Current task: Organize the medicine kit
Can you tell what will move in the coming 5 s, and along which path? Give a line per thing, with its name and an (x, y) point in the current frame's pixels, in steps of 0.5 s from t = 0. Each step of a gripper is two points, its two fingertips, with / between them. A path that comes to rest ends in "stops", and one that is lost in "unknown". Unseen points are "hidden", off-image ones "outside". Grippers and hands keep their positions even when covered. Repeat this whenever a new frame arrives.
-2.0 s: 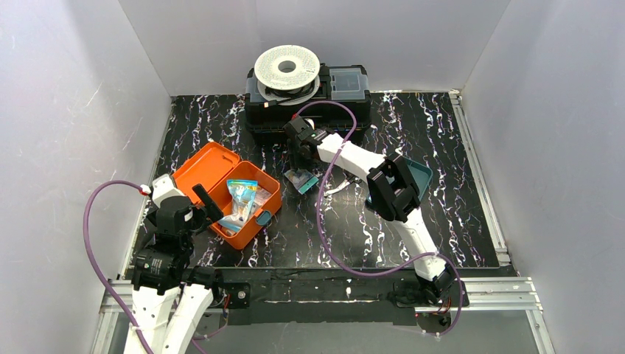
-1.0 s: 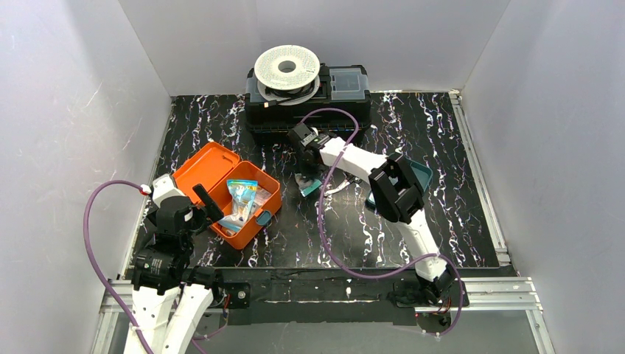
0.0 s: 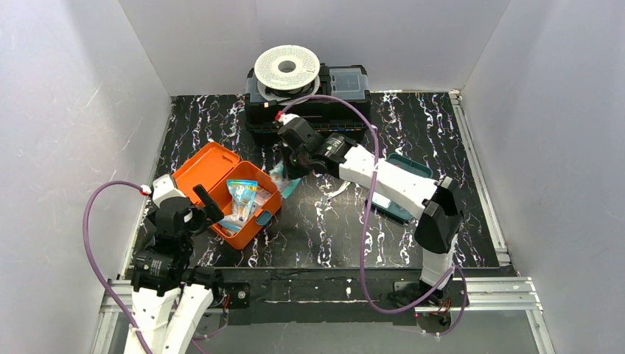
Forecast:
small clear bag with teal strip: (284, 181) (246, 186) (237, 202) (232, 217) stops
robot's right gripper: (284, 173)/(285, 172) (240, 182)/(241, 182) (228, 198)/(229, 198) (221, 204)/(230, 200) (234, 187)/(249, 180) (294, 174)/(314, 170) (327, 175)/(348, 179) (333, 185)/(353, 191) (336, 186)/(353, 192) (340, 187)/(349, 191) (342, 190)/(344, 191)

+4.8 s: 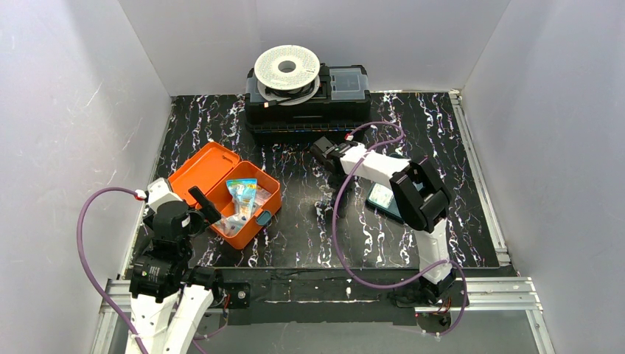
black-handled scissors: (326, 210) (331, 218) (323, 237) (326, 239) (328, 237) (330, 232) (329, 232) (323, 240) (319, 250) (322, 256) (324, 257)
robot's right gripper: (342, 191)/(344, 191) (340, 211)/(343, 211) (332, 233)/(332, 233) (330, 229)/(345, 227) (329, 220)/(342, 219) (330, 221)/(341, 221) (331, 222)/(334, 222) (325, 238)/(328, 237) (326, 253)/(329, 252) (325, 259)/(337, 256) (325, 264)/(344, 262)

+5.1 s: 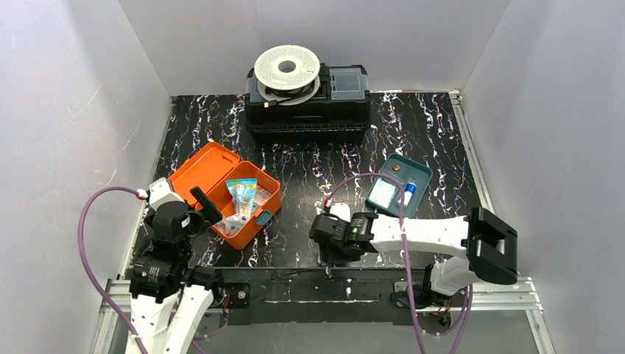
black-handled scissors: (325, 257) (325, 246) (329, 244) (327, 239) (318, 232) (309, 249) (291, 265) (281, 269) (279, 270) (278, 271) (274, 246)
robot's left gripper: (185, 217)/(213, 203) (185, 217)/(214, 203) (186, 217)/(214, 203) (186, 217)/(214, 203) (186, 217)/(215, 203) (215, 209)/(243, 205) (257, 220)/(271, 227) (270, 242)/(274, 255) (272, 256)/(271, 273) (272, 264)/(272, 268) (273, 264)/(273, 264)
robot's right gripper: (324, 262)/(343, 260) (326, 272)/(344, 274) (320, 271)/(336, 275) (323, 272)/(328, 274) (327, 272)/(327, 272) (319, 268)/(320, 268) (320, 290)/(320, 289) (309, 304)/(309, 304) (301, 305)/(301, 305) (301, 306)/(301, 306) (298, 302)/(302, 291)

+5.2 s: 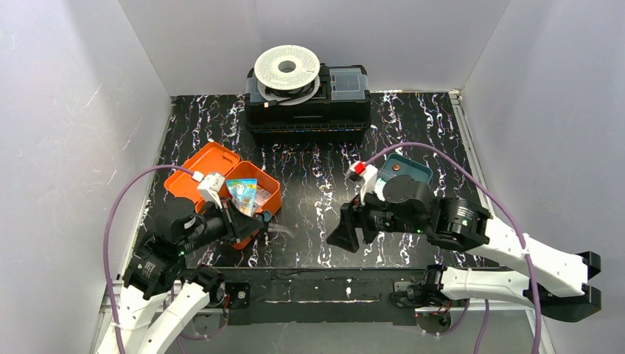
orange medicine box: (226, 195) (226, 195) (226, 195) (226, 195) (226, 197) (226, 199) (226, 199) (230, 197) (238, 195) (262, 192) (286, 189)
small clear bag with teal strip: hidden (232, 221) (232, 221) (232, 221) (229, 225) (228, 227) (227, 227) (230, 226) (238, 223) (263, 220) (287, 218)
black-handled scissors: (270, 224) (241, 193) (238, 195) (238, 199) (242, 208) (245, 212) (245, 212) (249, 211) (257, 209) (282, 206) (308, 205)
robot's left gripper: (263, 220)/(263, 220) (235, 185)/(235, 185) (232, 182)/(232, 182) (230, 194)/(230, 194) (221, 211)/(236, 198) (219, 206)/(238, 195) (238, 204)/(258, 199) (253, 193)/(271, 188) (270, 188)/(288, 184) (292, 195)/(310, 193) (320, 193)/(337, 191)
robot's right gripper: (325, 240)/(340, 224) (328, 245)/(344, 231) (328, 250)/(342, 236) (330, 253)/(345, 240) (330, 253)/(345, 240) (340, 231)/(361, 222) (362, 197)/(387, 198) (364, 206)/(389, 207) (366, 209)/(391, 210) (376, 202)/(400, 206) (388, 189)/(407, 196)

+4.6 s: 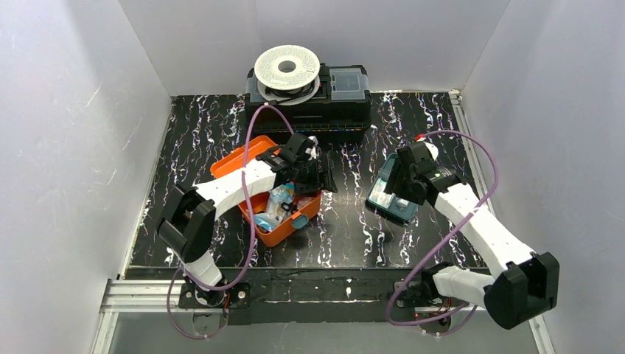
orange medicine box: (269, 191) (292, 189) (295, 189) (295, 189) (295, 189) (295, 189) (295, 189) (295, 189) (295, 189) (310, 209) (314, 216)
small clear bag with teal strip: (270, 219) (293, 217) (295, 217) (295, 217) (295, 217) (295, 217) (295, 217) (295, 217) (295, 217) (290, 230) (288, 233)
black-handled scissors: (289, 205) (313, 204) (315, 204) (315, 204) (315, 204) (315, 204) (315, 204) (315, 204) (315, 204) (315, 236) (314, 247)
teal tray with medical supplies: (399, 188) (399, 188) (399, 188) (399, 188) (400, 186) (400, 180) (389, 175) (379, 180) (377, 183) (369, 190) (354, 206)
robot's left gripper: (320, 193)/(337, 191) (348, 196)/(365, 194) (340, 195)/(358, 196) (321, 186)/(342, 190) (292, 202)/(314, 207) (272, 205)/(297, 210) (261, 210)/(287, 214) (265, 204)/(287, 206) (273, 212)/(281, 213) (278, 214)/(278, 214) (277, 210)/(280, 211)
robot's right gripper: (388, 189)/(407, 196) (393, 189)/(406, 195) (394, 184)/(403, 189) (395, 186)/(400, 189) (398, 190)/(398, 190) (403, 180)/(403, 180) (383, 179)/(383, 179) (375, 187)/(375, 187) (375, 189)/(375, 189) (364, 198)/(364, 198) (351, 215)/(351, 215)

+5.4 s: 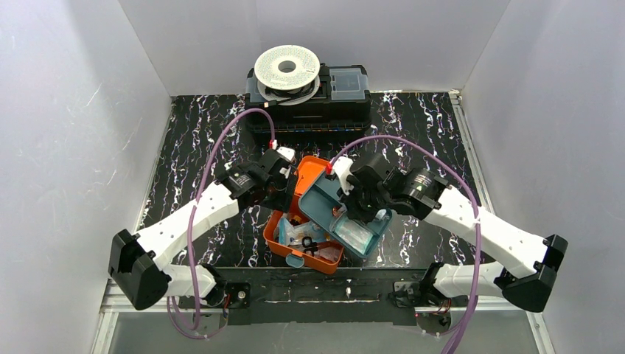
teal tray with medical supplies: (346, 213) (332, 214) (319, 217) (310, 223) (307, 228) stops
robot's left gripper: (271, 198)/(287, 204) (237, 189)/(266, 193) (212, 201)/(244, 201) (213, 205)/(245, 206) (213, 205)/(245, 206) (213, 205)/(244, 206) (213, 206)/(244, 207) (214, 206)/(245, 207) (217, 207)/(248, 208) (223, 207)/(253, 210) (247, 207)/(275, 212)
robot's right gripper: (348, 215)/(348, 215) (336, 216)/(336, 216) (321, 220)/(321, 220) (313, 220)/(313, 220) (310, 227)/(310, 227) (311, 230)/(311, 230) (314, 229)/(314, 229) (315, 230)/(315, 230) (315, 230)/(320, 219) (320, 219)/(332, 200) (344, 201)/(366, 189)

